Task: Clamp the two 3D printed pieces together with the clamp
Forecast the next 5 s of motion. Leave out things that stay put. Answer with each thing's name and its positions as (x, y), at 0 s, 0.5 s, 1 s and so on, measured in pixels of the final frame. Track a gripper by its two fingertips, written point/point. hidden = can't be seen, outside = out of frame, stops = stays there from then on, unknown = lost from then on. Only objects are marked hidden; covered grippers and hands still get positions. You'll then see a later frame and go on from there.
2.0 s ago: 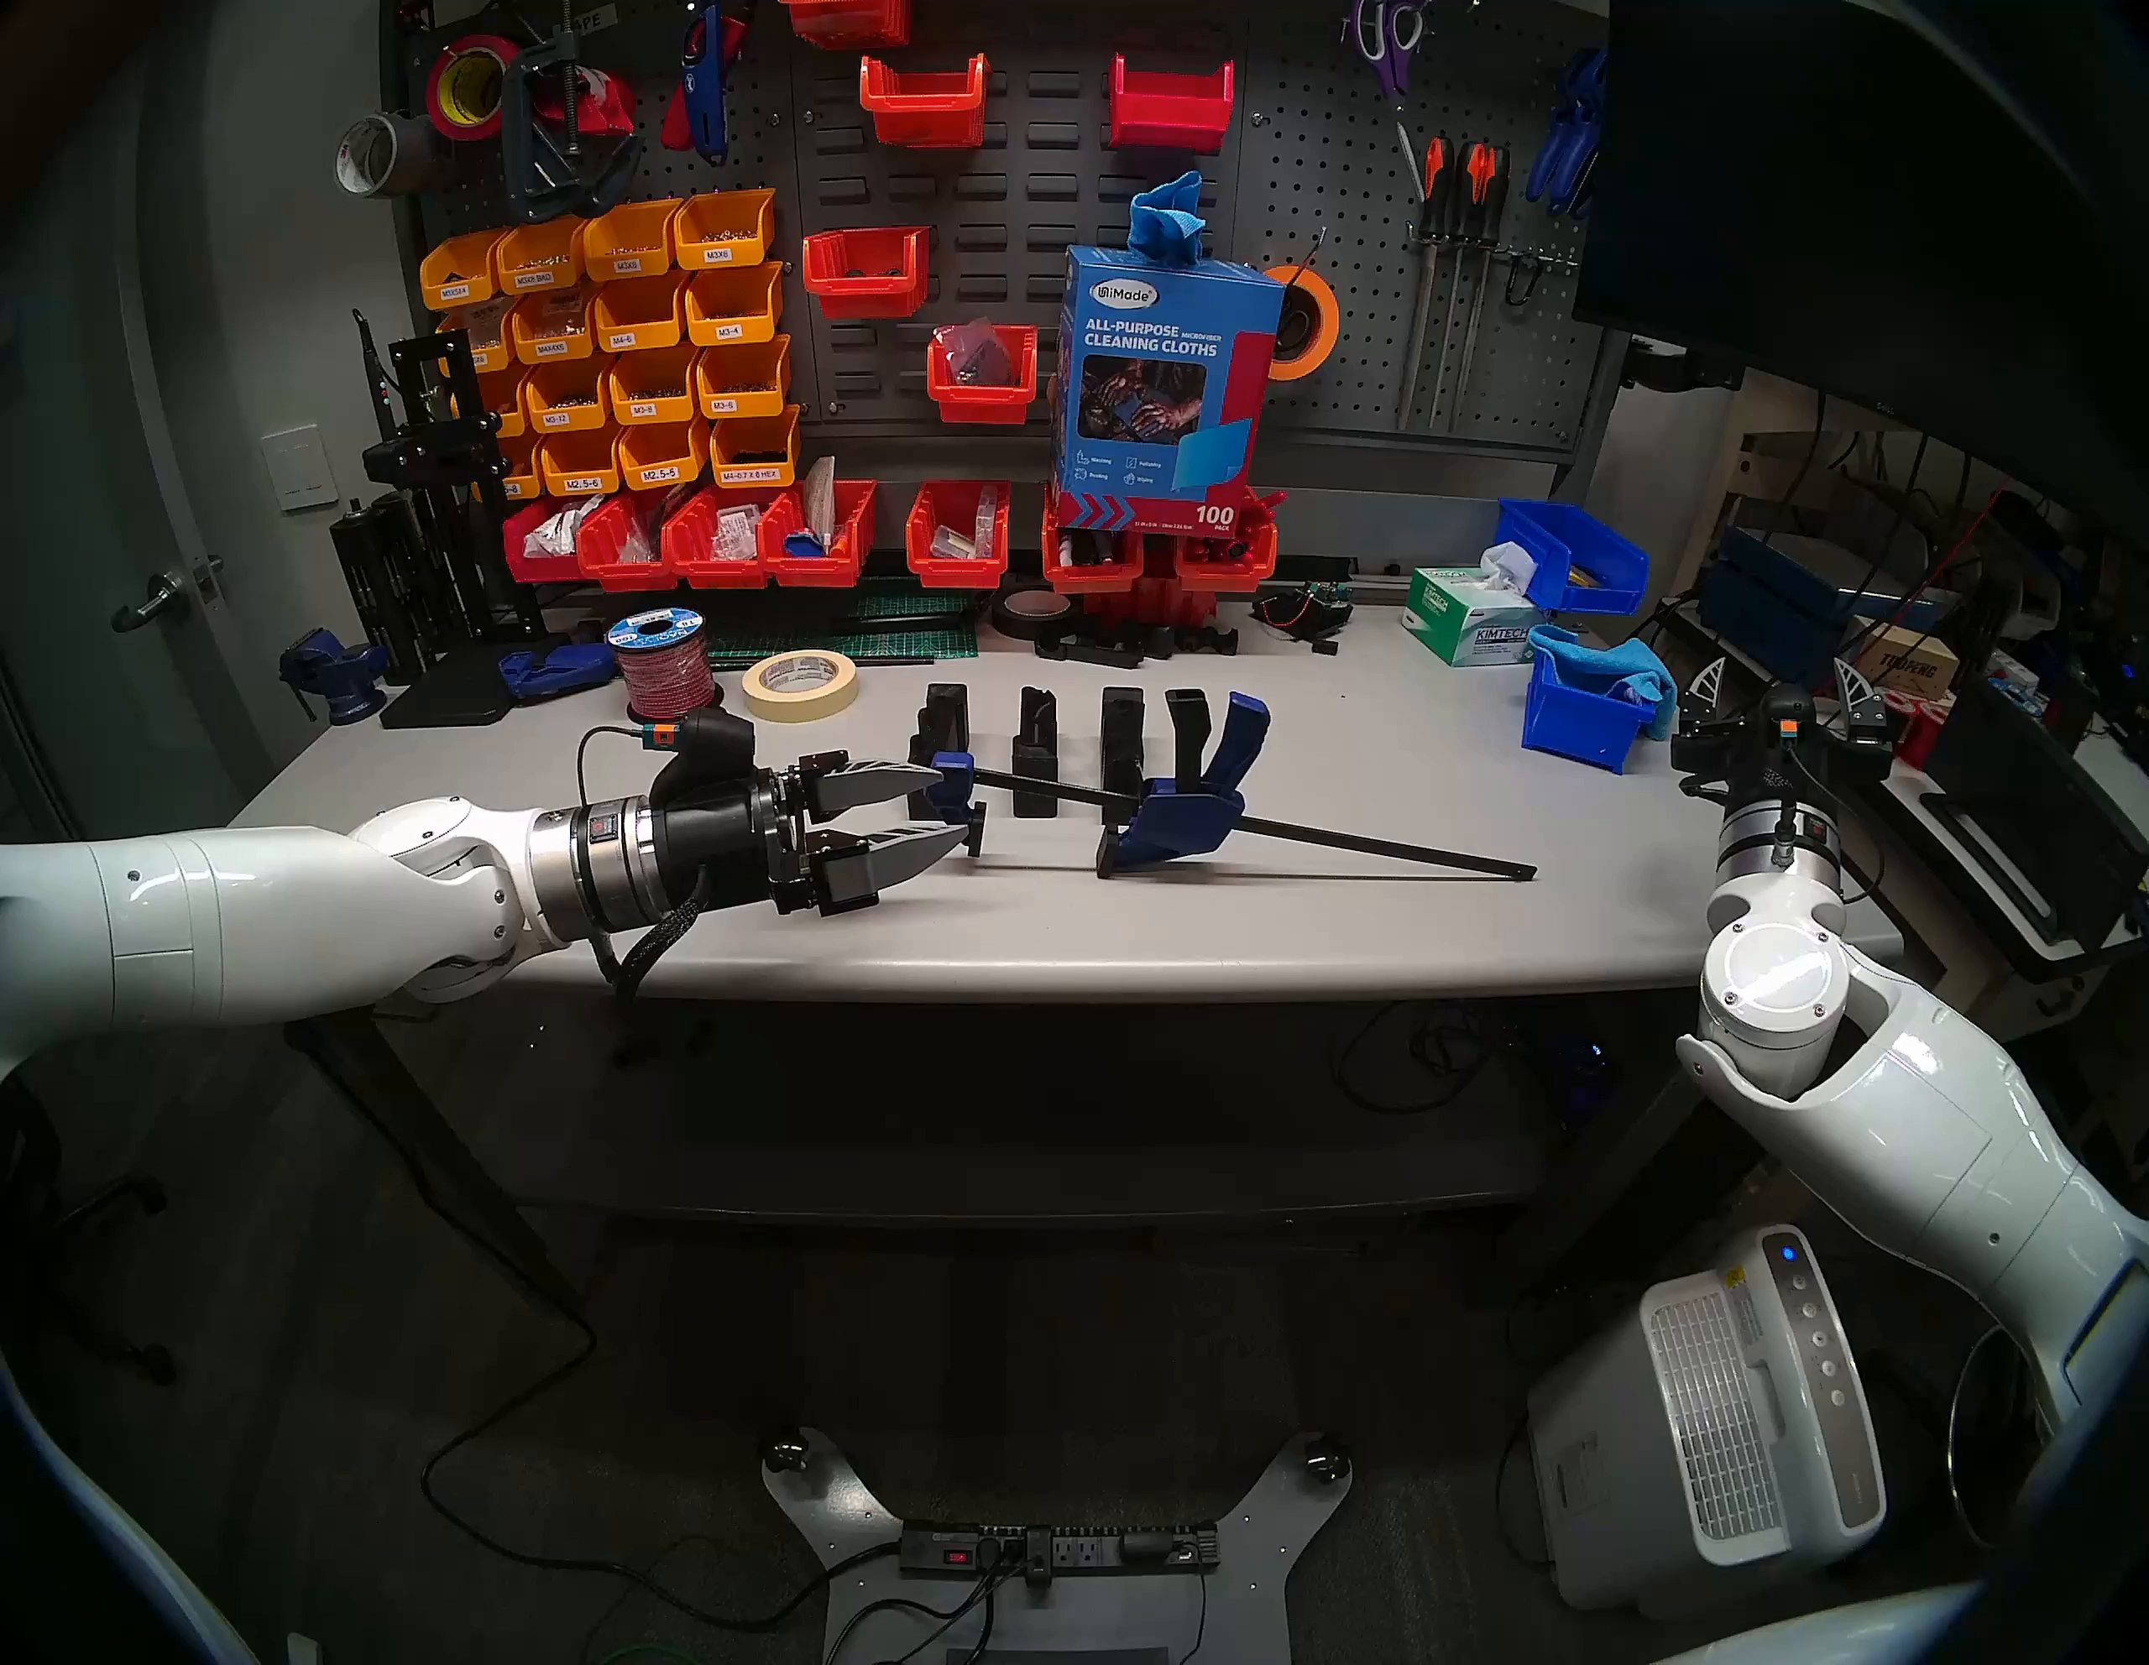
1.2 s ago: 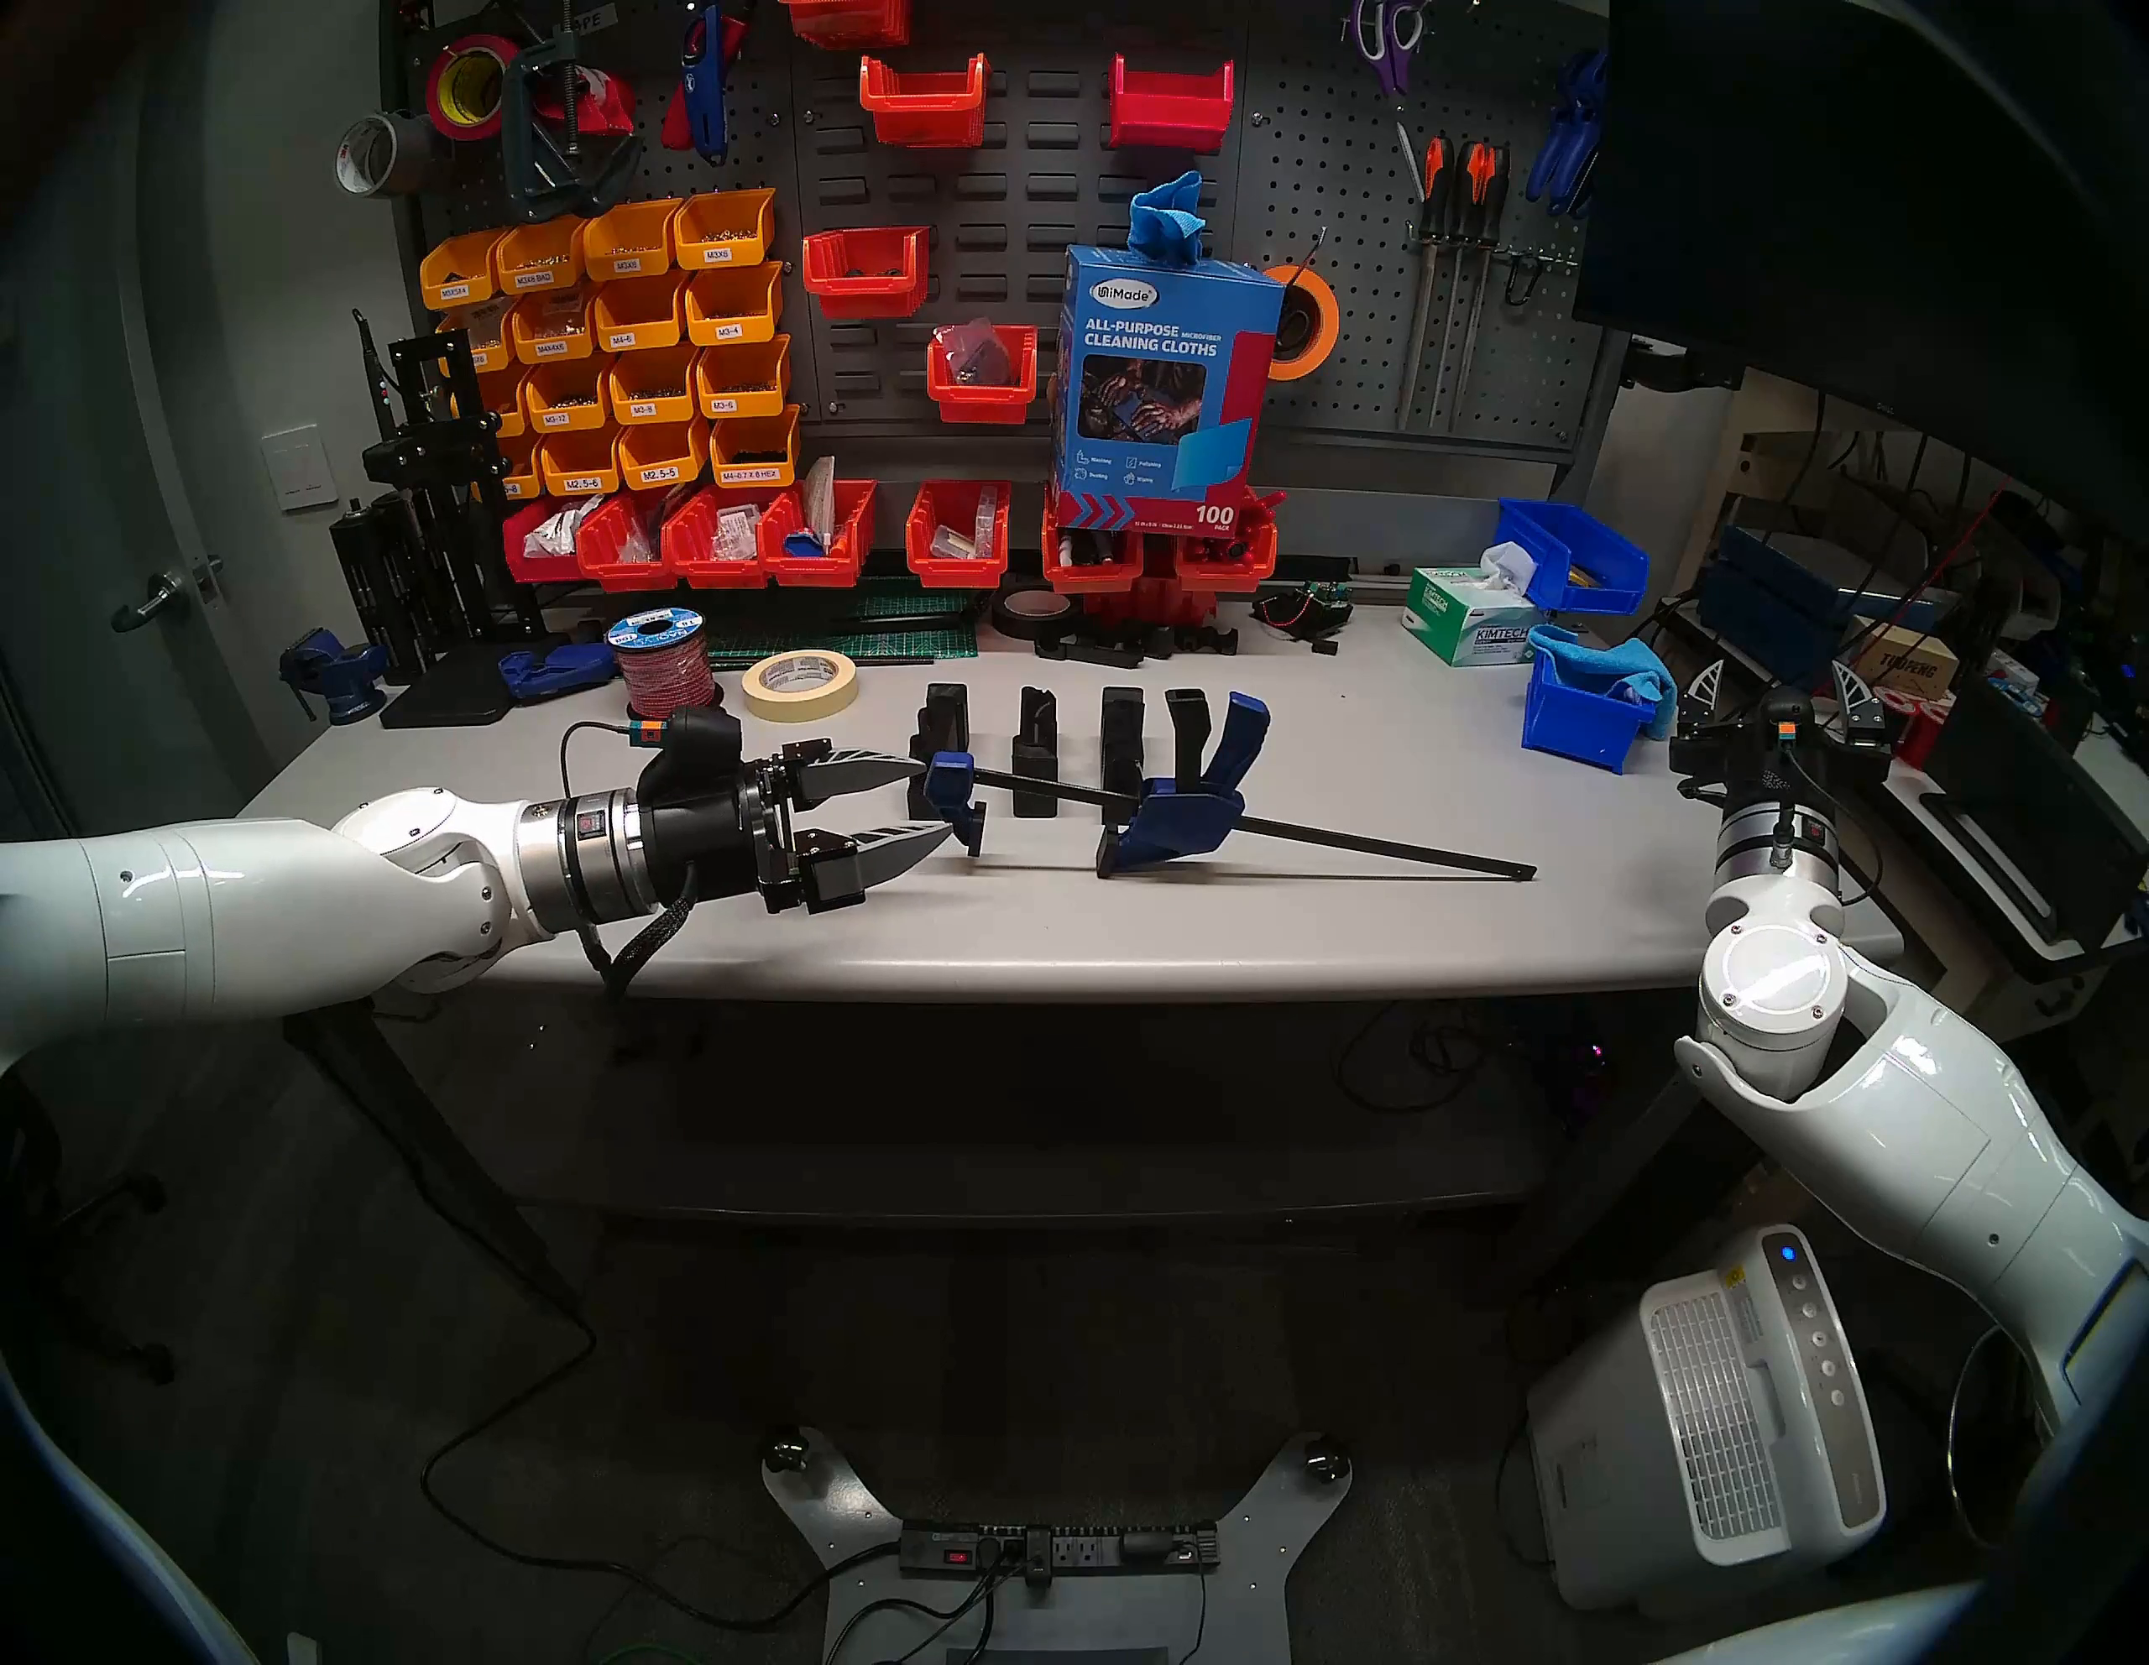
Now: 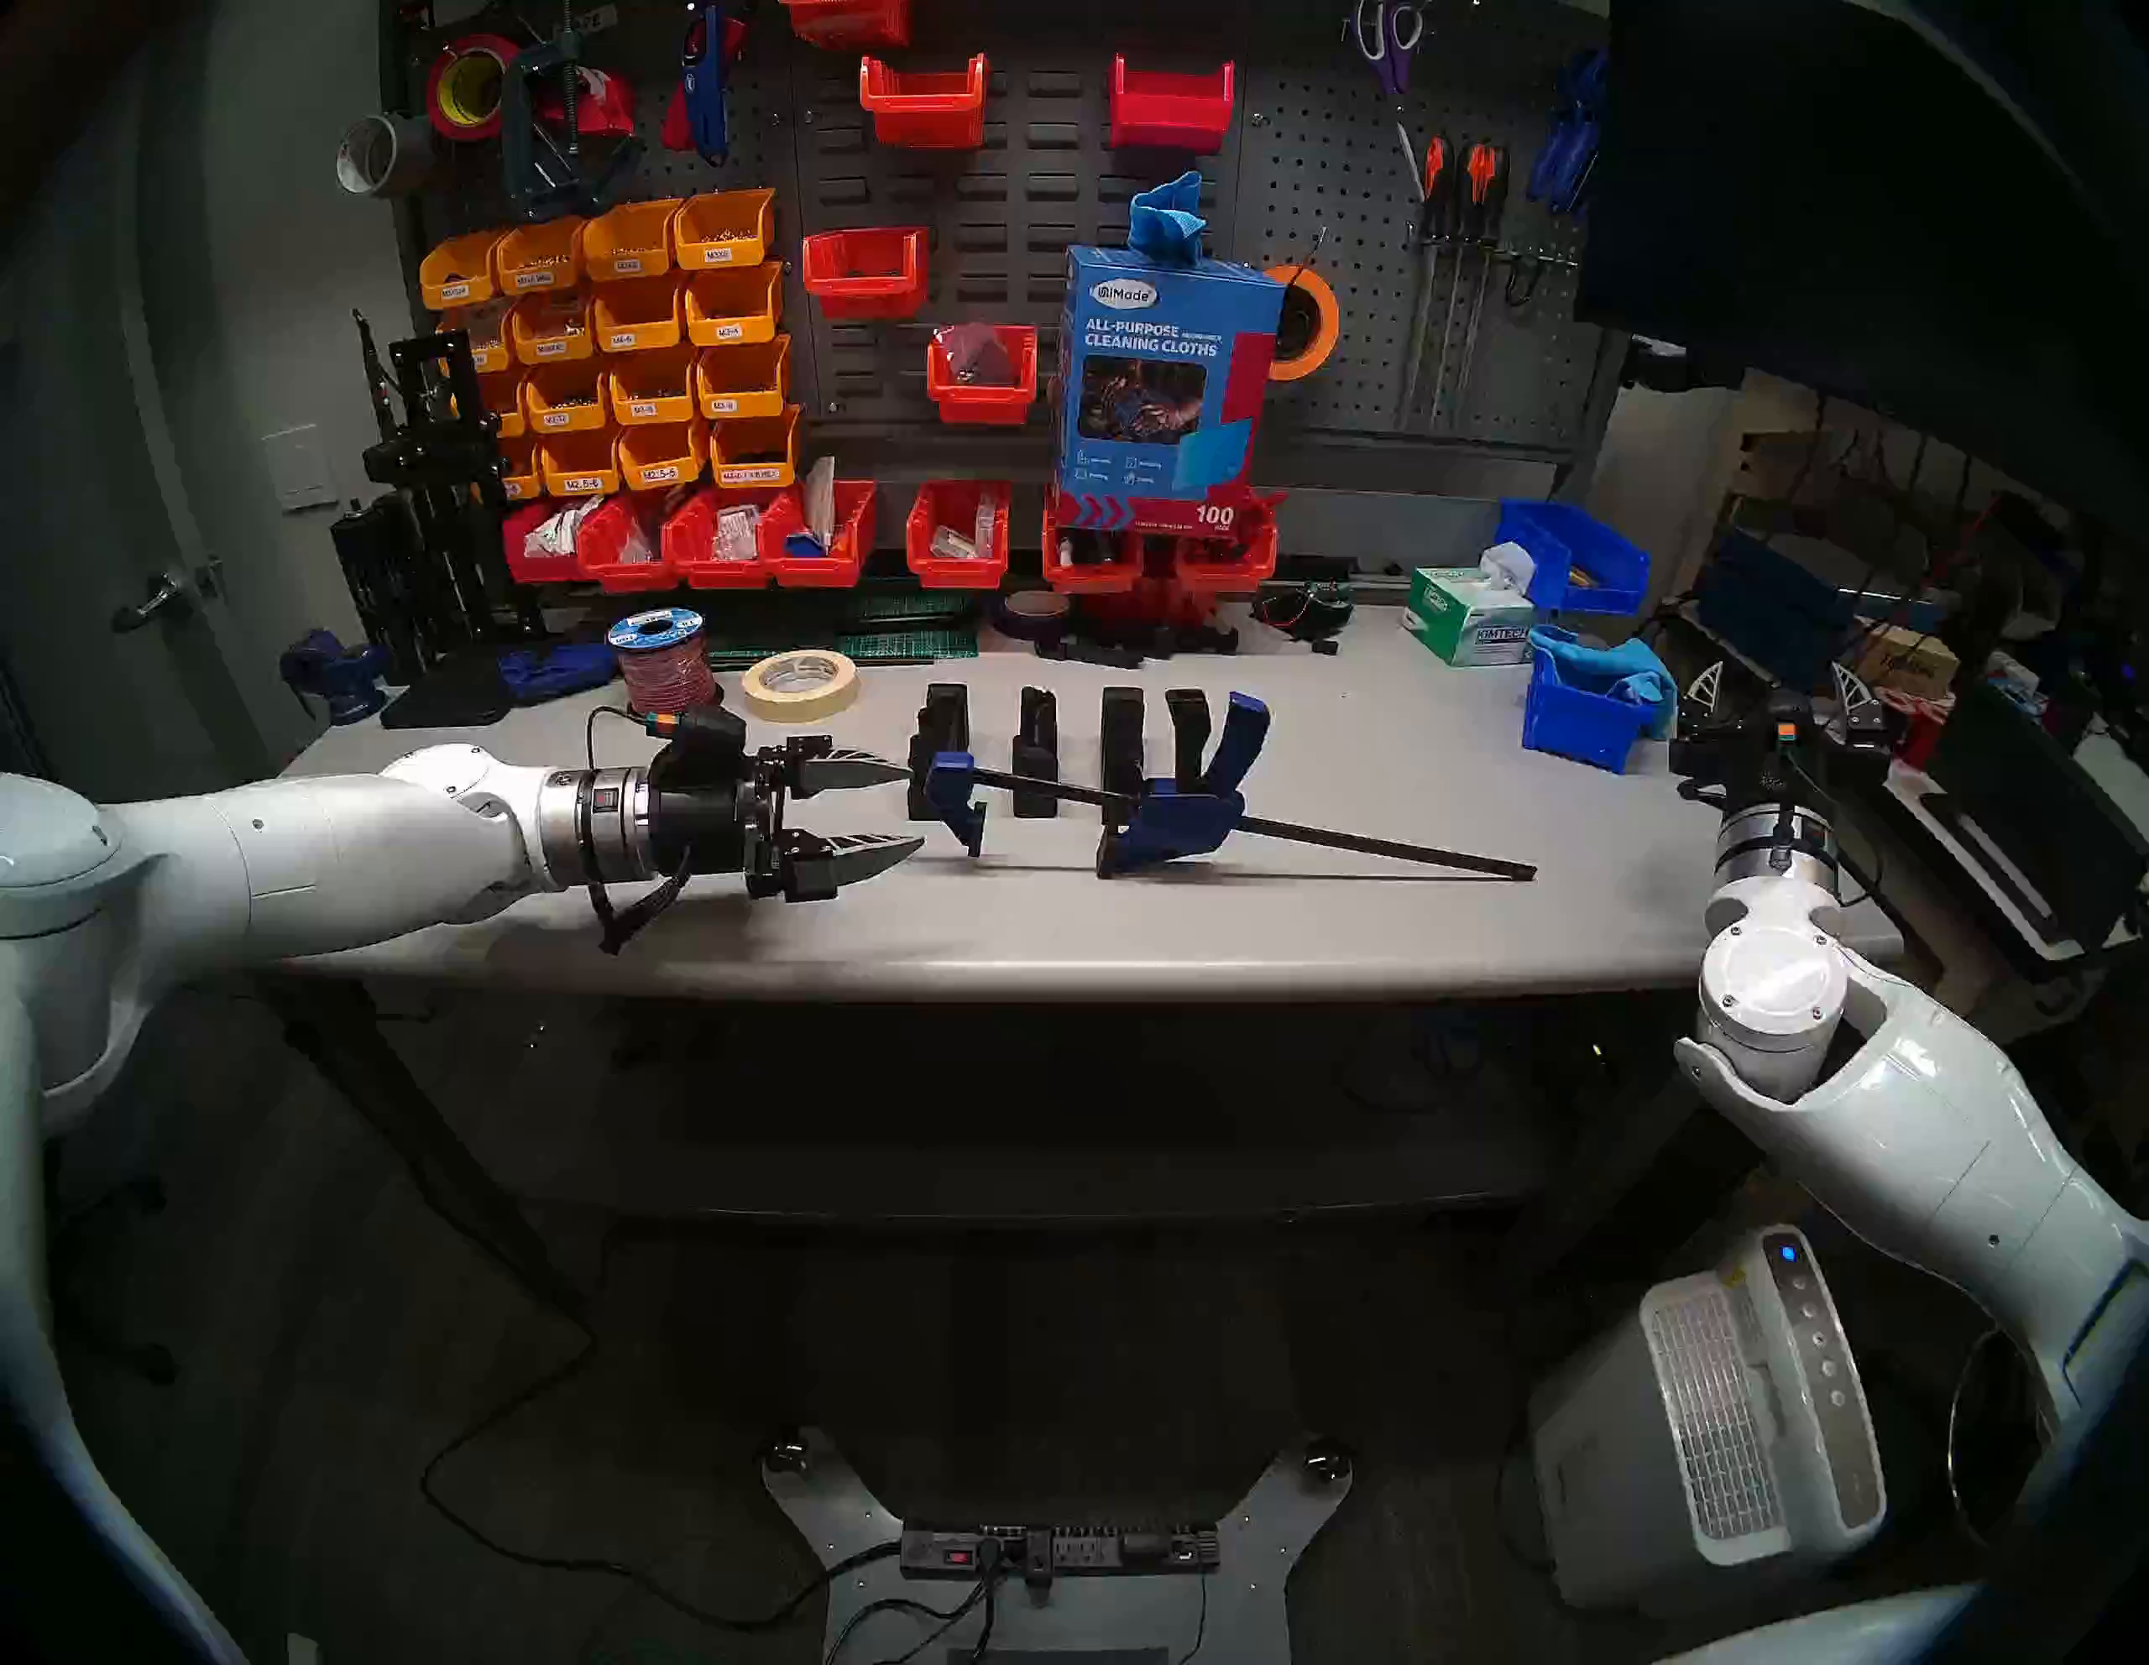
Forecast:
robot's left gripper: (853, 769)/(857, 836) (866, 756)/(870, 817) (891, 756)/(893, 816) (907, 761)/(908, 820) (906, 764)/(907, 822) (902, 758)/(904, 816) (905, 766)/(907, 785) (904, 787)/(904, 791) stops
robot's right gripper: (1839, 701)/(1727, 698) (1839, 702)/(1727, 698) (1839, 702)/(1727, 698) (1839, 702)/(1727, 698) (1839, 702)/(1727, 698) (1839, 702)/(1727, 699) (1839, 702)/(1727, 699) (1839, 703)/(1727, 699) (1838, 702)/(1726, 699) (1815, 631)/(1700, 634) (1753, 518)/(1630, 523)

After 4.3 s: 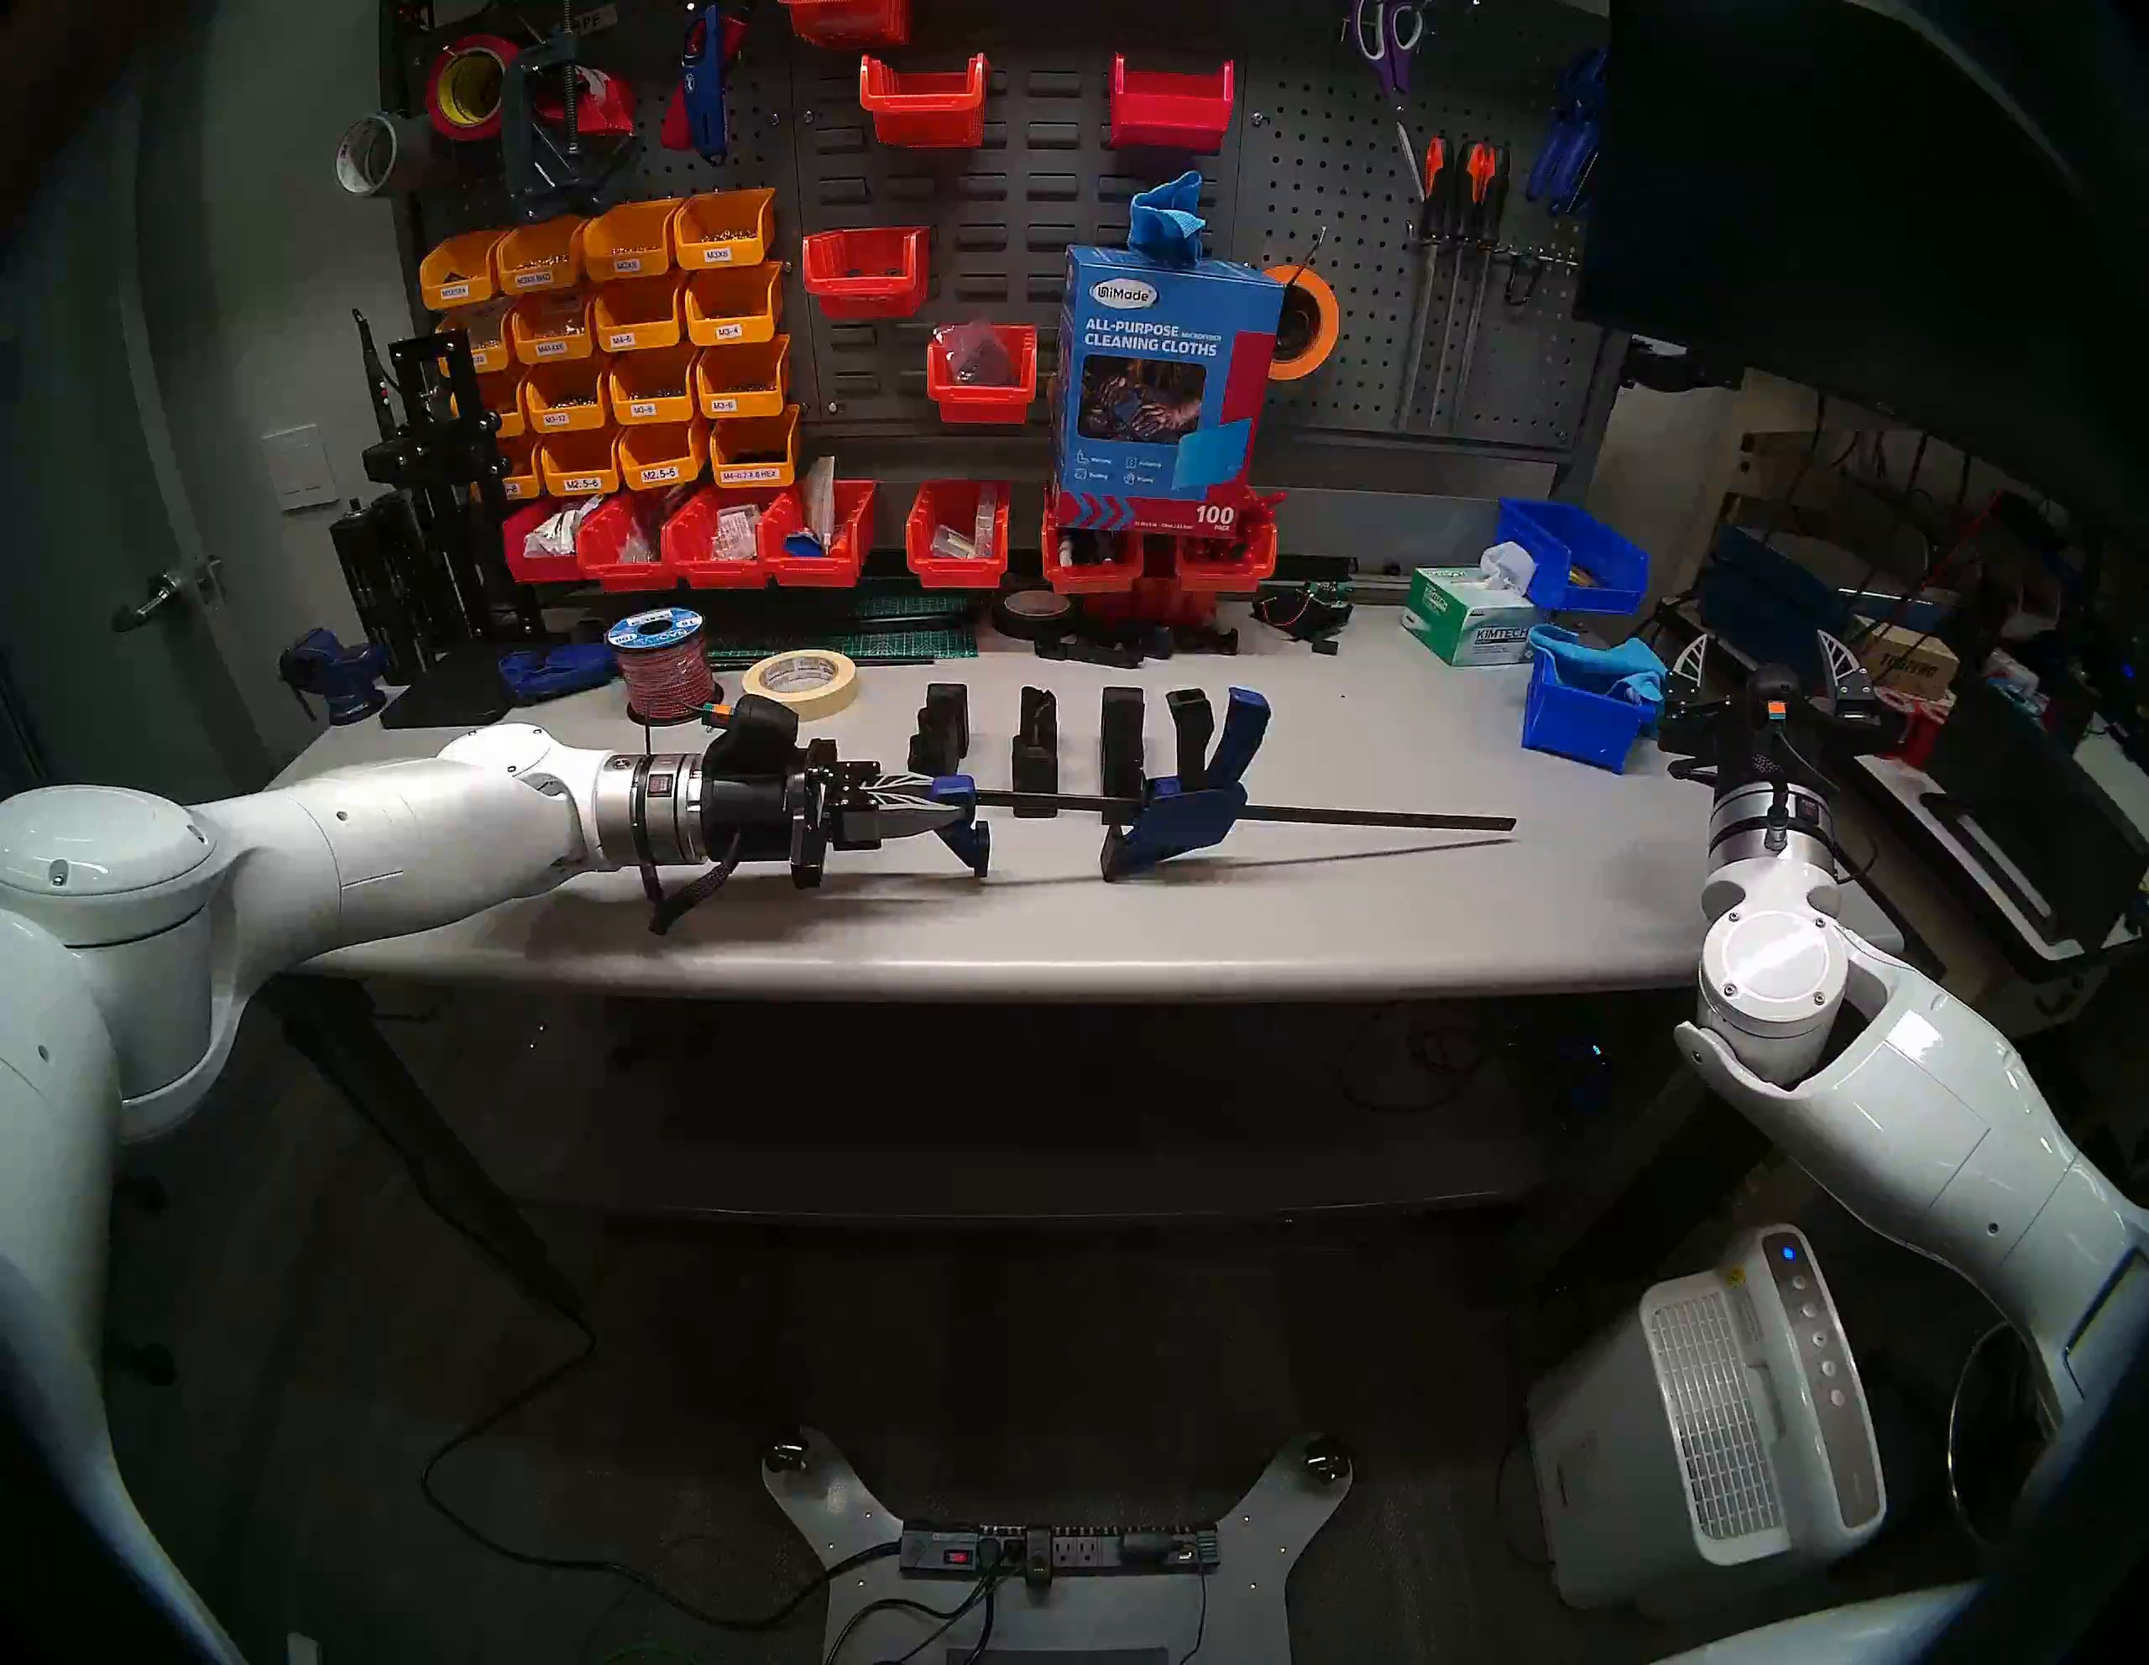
robot's right gripper: (1826, 669)/(1713, 670) (1785, 559)/(1666, 562) (1672, 500)/(1547, 508) (1554, 482)/(1421, 487) (1564, 535)/(1424, 536) (1538, 567)/(1398, 571) (1356, 598)/(1220, 610) (1230, 618)/(1090, 633) (1207, 647)/(1063, 675) (1236, 631)/(1095, 665) (1293, 637)/(1155, 660)

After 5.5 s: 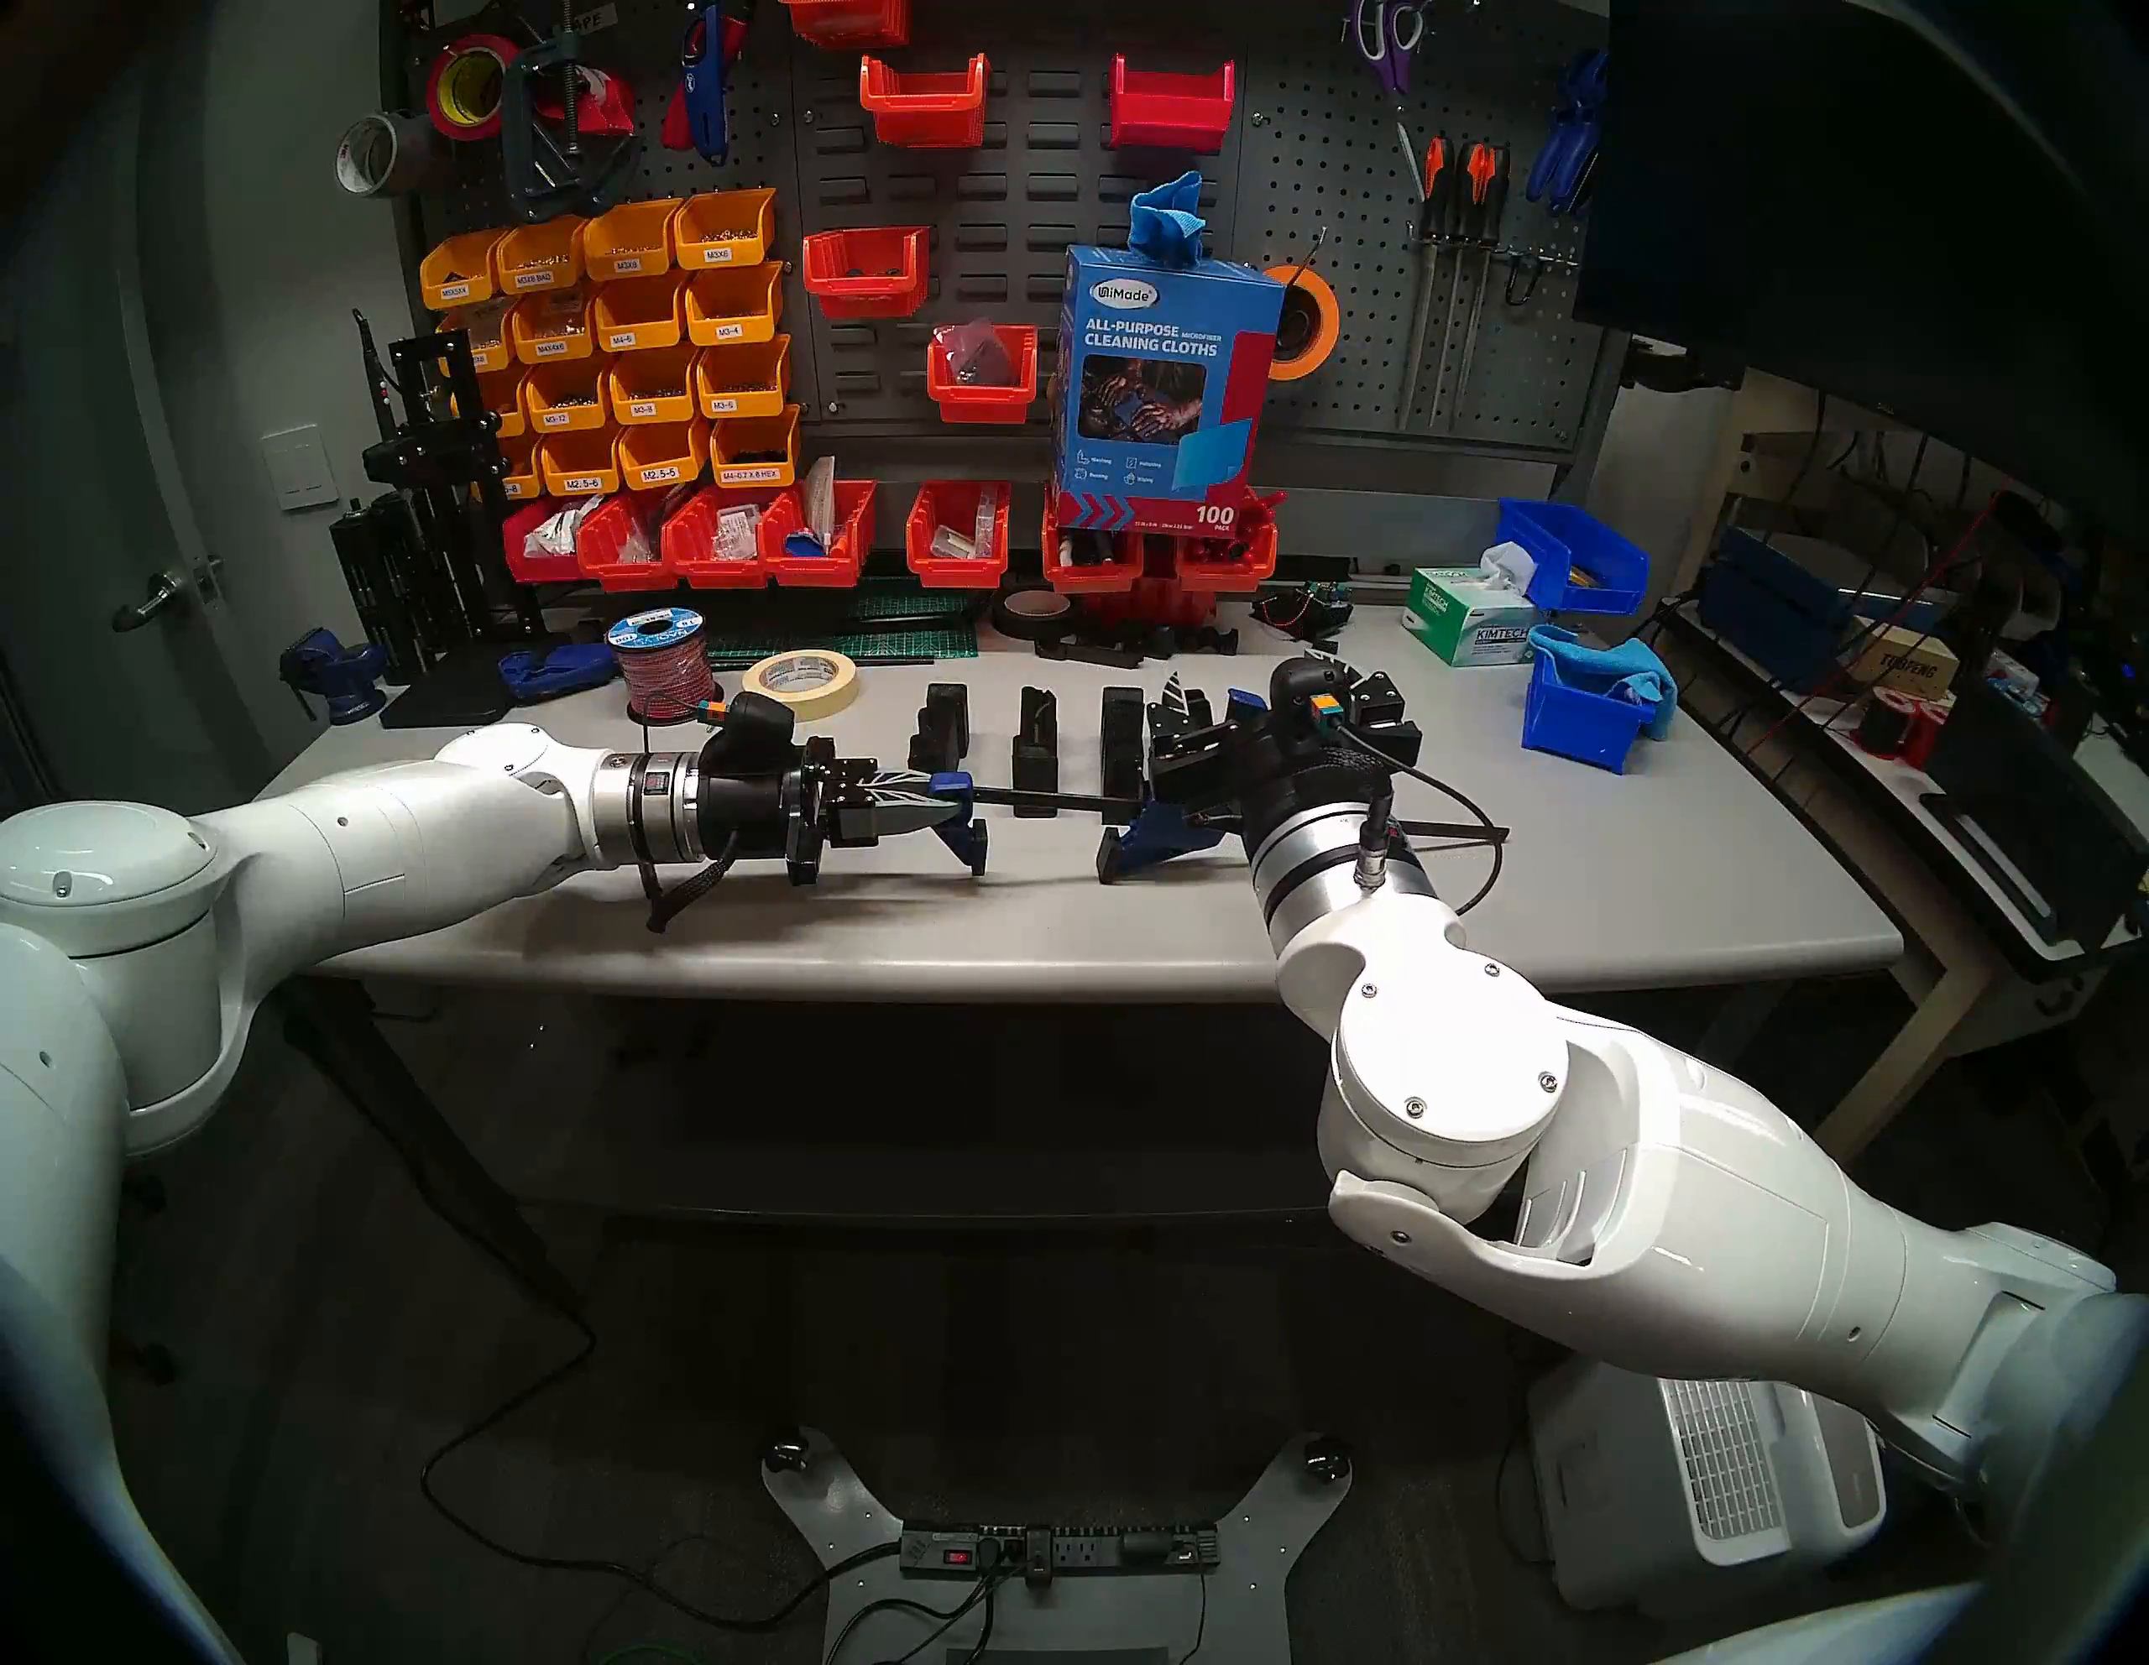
robot's right gripper: (1321, 691)/(1194, 708) (1300, 714)/(1178, 729) (1301, 725)/(1181, 735) (1266, 725)/(1150, 732) (1255, 718)/(1138, 723) (1243, 757)/(1130, 762) (1227, 777)/(1115, 783) (1258, 755)/(1146, 761) (1263, 765)/(1152, 771) (1260, 776)/(1151, 781) (1266, 783)/(1159, 790)

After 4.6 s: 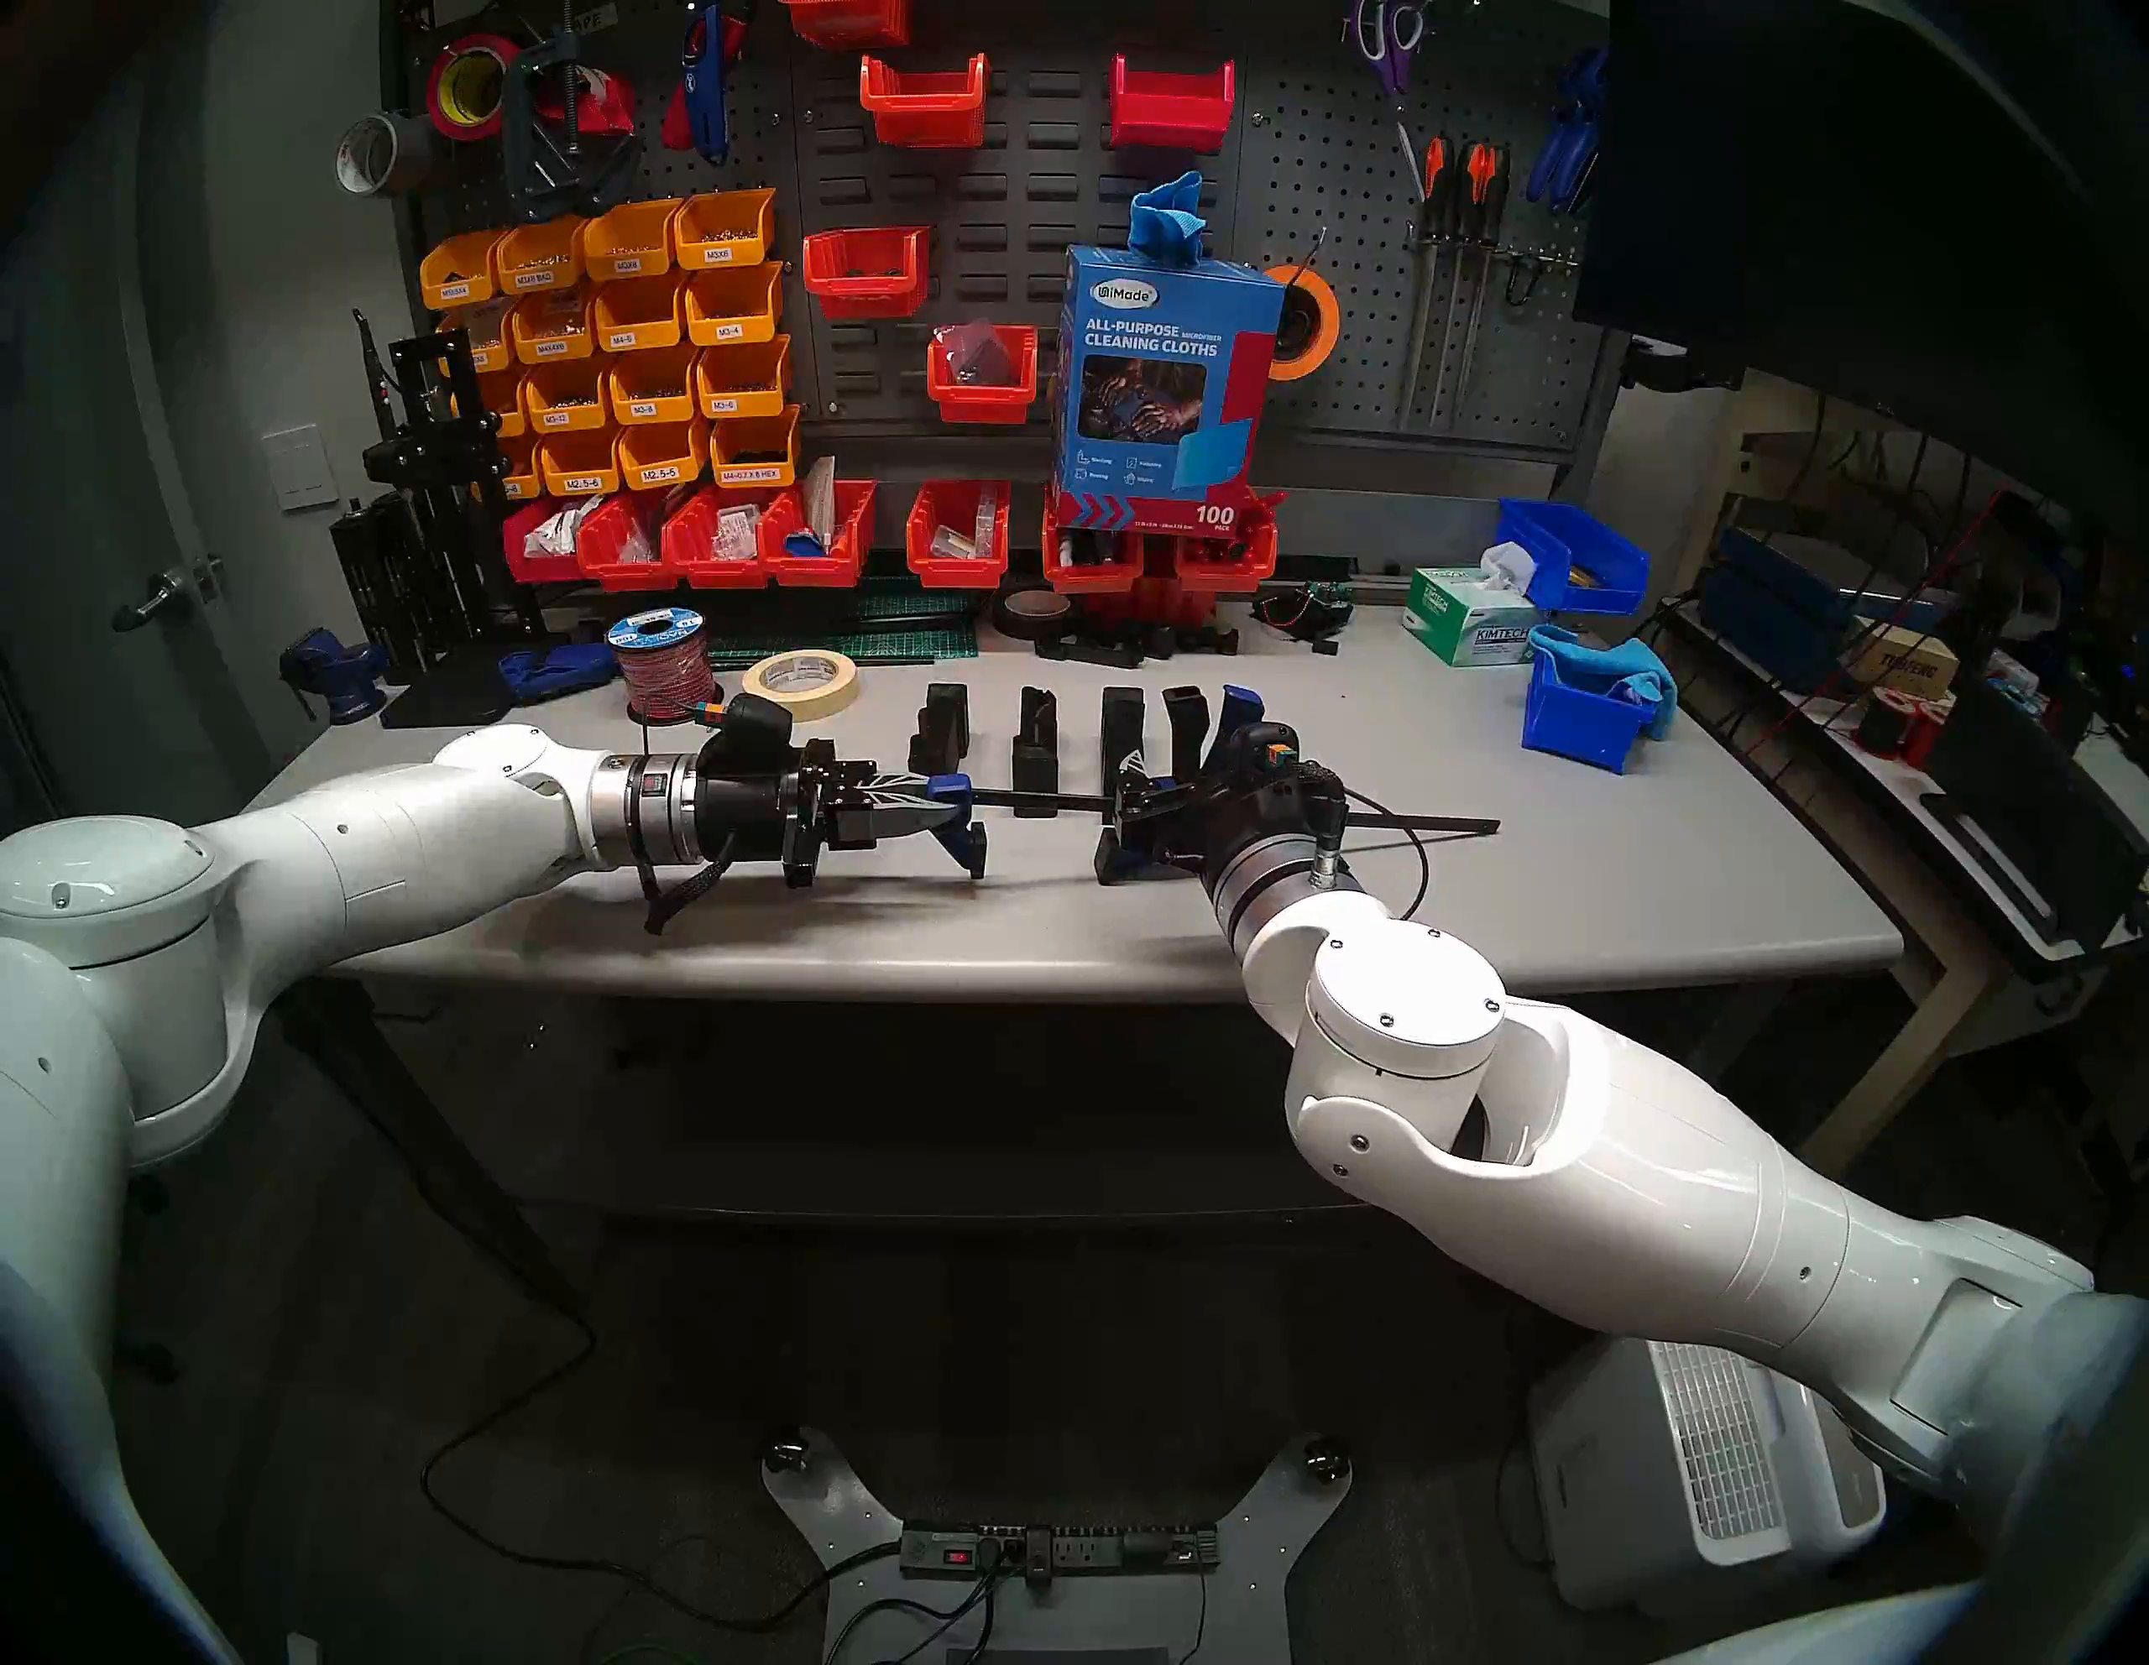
blue and black bar clamp: (1179, 799) (1184, 800) (1189, 802) (1192, 802) (1192, 802) (1192, 802) (1196, 802) (1215, 800) (1243, 797) (1273, 795) (1290, 792)
robot's right gripper: (1260, 778)/(1153, 782) (1268, 784)/(1161, 791) (1271, 788)/(1165, 794) (1243, 793)/(1175, 798) (1241, 794)/(1178, 798) (1237, 793)/(1182, 798) (1241, 793)/(1186, 798) (1274, 790)/(1219, 795) (1328, 787)/(1272, 793) (1377, 783)/(1321, 789) (1410, 779)/(1357, 785)

